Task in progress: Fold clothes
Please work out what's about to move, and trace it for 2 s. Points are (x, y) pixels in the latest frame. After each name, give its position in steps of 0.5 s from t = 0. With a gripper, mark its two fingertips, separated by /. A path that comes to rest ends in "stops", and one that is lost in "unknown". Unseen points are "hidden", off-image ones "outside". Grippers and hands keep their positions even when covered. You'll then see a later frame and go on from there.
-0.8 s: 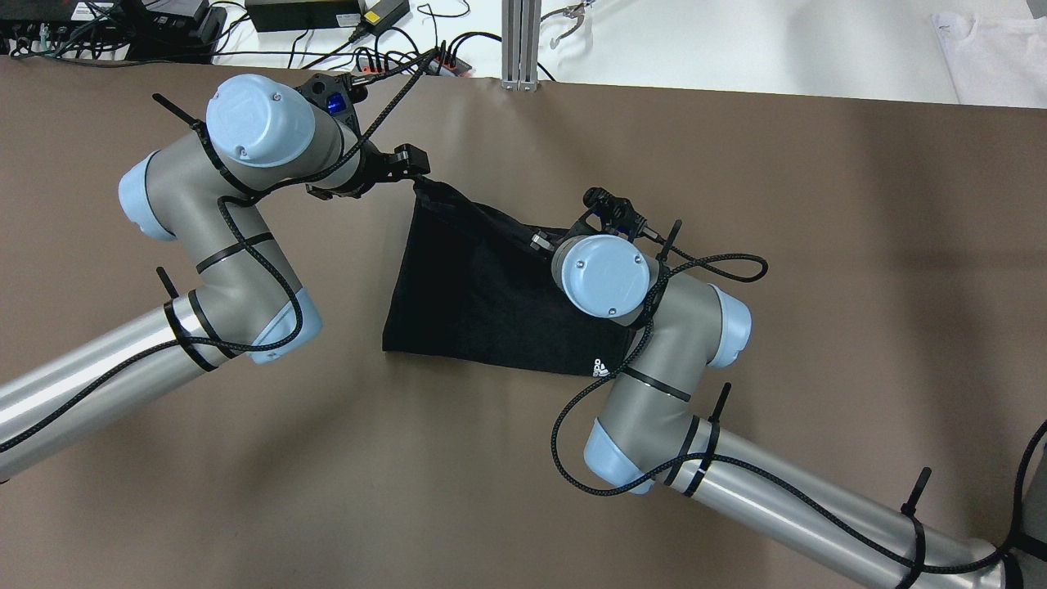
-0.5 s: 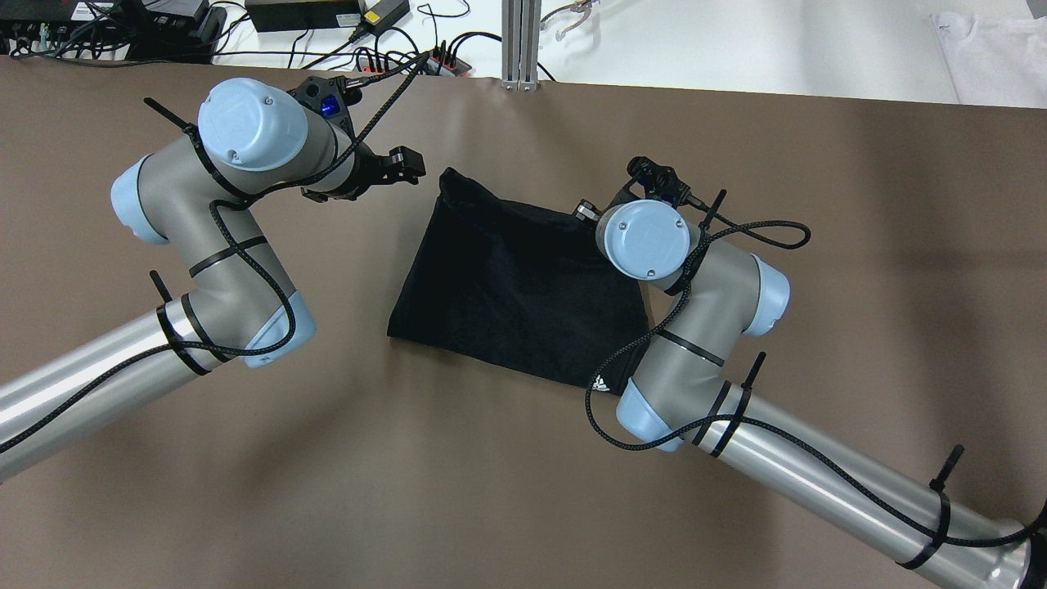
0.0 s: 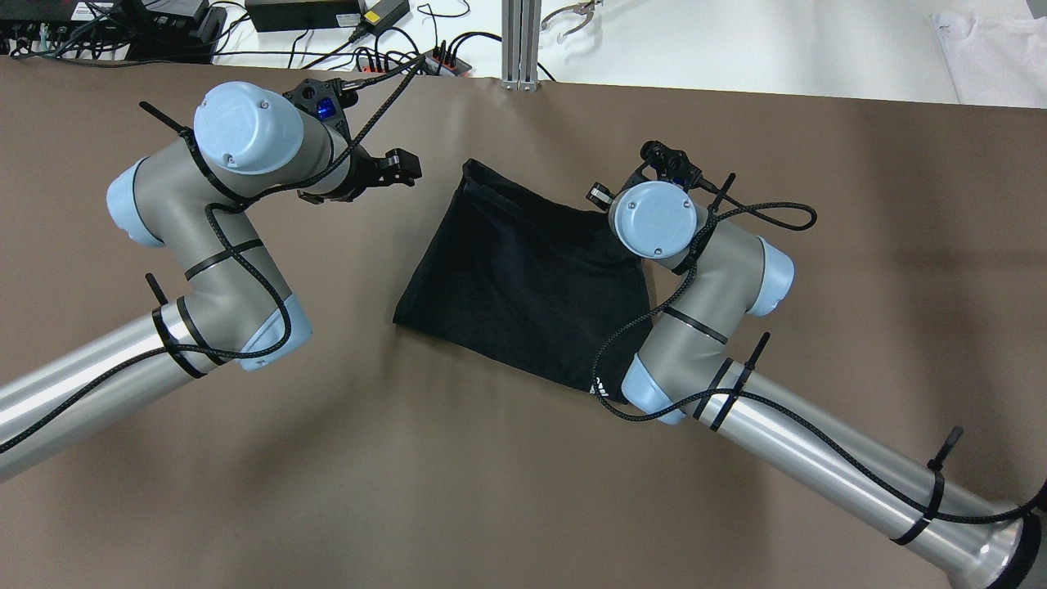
robot's left gripper: (354, 195)/(411, 180) (355, 194)/(412, 180) (259, 182)/(318, 181) outside/(67, 159) outside
robot's right gripper: (618, 209)/(631, 217) (601, 188)/(649, 210) (645, 216)/(699, 216) (817, 225)/(874, 207) outside

